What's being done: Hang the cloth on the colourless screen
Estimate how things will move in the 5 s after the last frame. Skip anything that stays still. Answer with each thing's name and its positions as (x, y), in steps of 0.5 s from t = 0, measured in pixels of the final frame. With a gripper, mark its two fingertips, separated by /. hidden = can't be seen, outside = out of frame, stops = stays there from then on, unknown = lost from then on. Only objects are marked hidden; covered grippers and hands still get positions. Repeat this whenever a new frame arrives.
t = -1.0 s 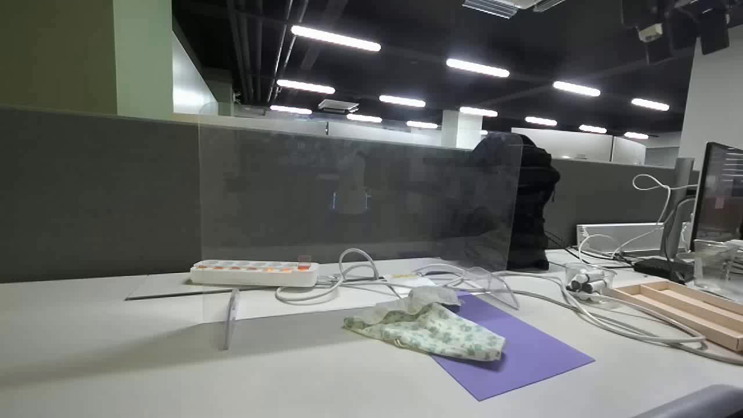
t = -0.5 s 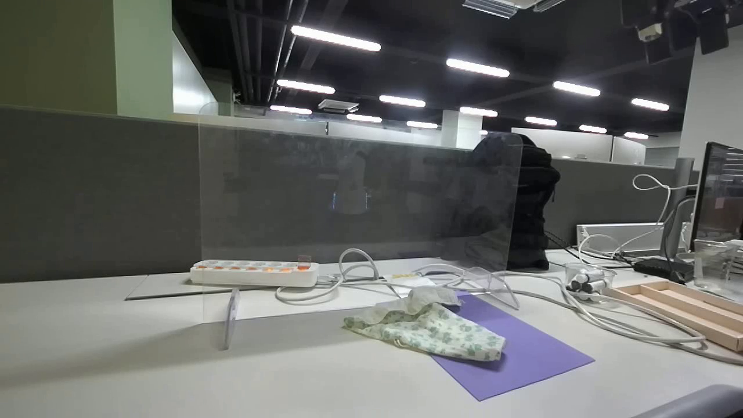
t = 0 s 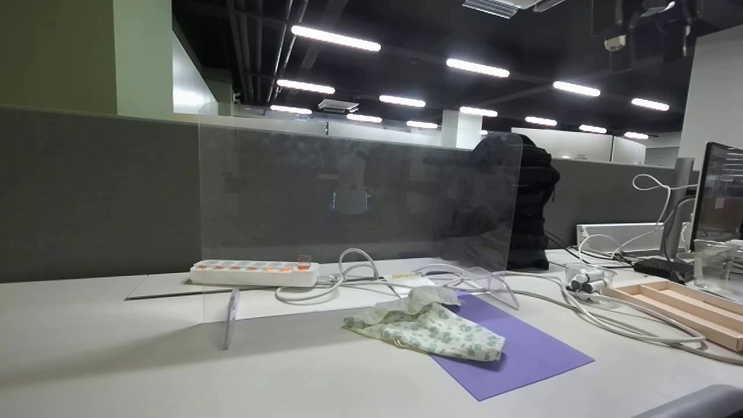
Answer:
green floral cloth: (426, 327) (426, 327) (426, 327) (426, 327) (426, 327) (426, 327) (426, 327) (425, 324) (424, 320) (421, 313) (403, 270)
gripper: (669, 60)/(624, 69) (618, 156)/(573, 160) (568, 203)/(525, 203) (562, 208)/(519, 207) (543, 254)/(496, 250) (525, 300)/(480, 299) (510, 325)/(473, 326) (497, 336)/(482, 337) (486, 337)/(486, 337) (445, 267)/(444, 267) (411, 162)/(410, 162)

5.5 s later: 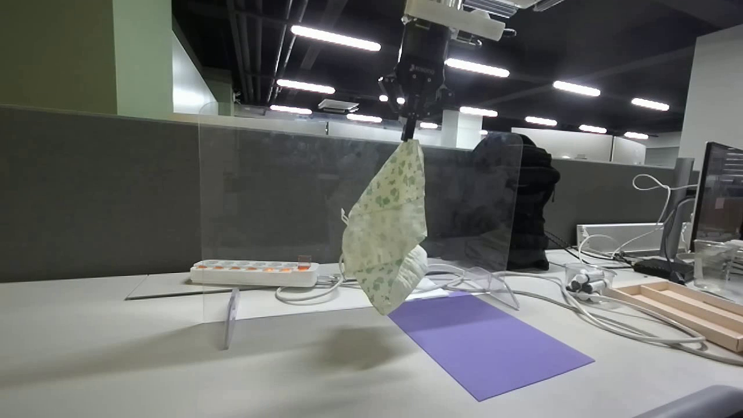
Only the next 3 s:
green floral cloth: (387, 230) (389, 209) (371, 128) (374, 121) (394, 147) (413, 149) (425, 158)
gripper: (406, 141)/(406, 141) (381, 126)/(381, 126) (361, 51)/(361, 51) (378, 54)/(377, 54) (400, 96)/(400, 96) (414, 111)/(414, 110) (413, 122)/(404, 119)

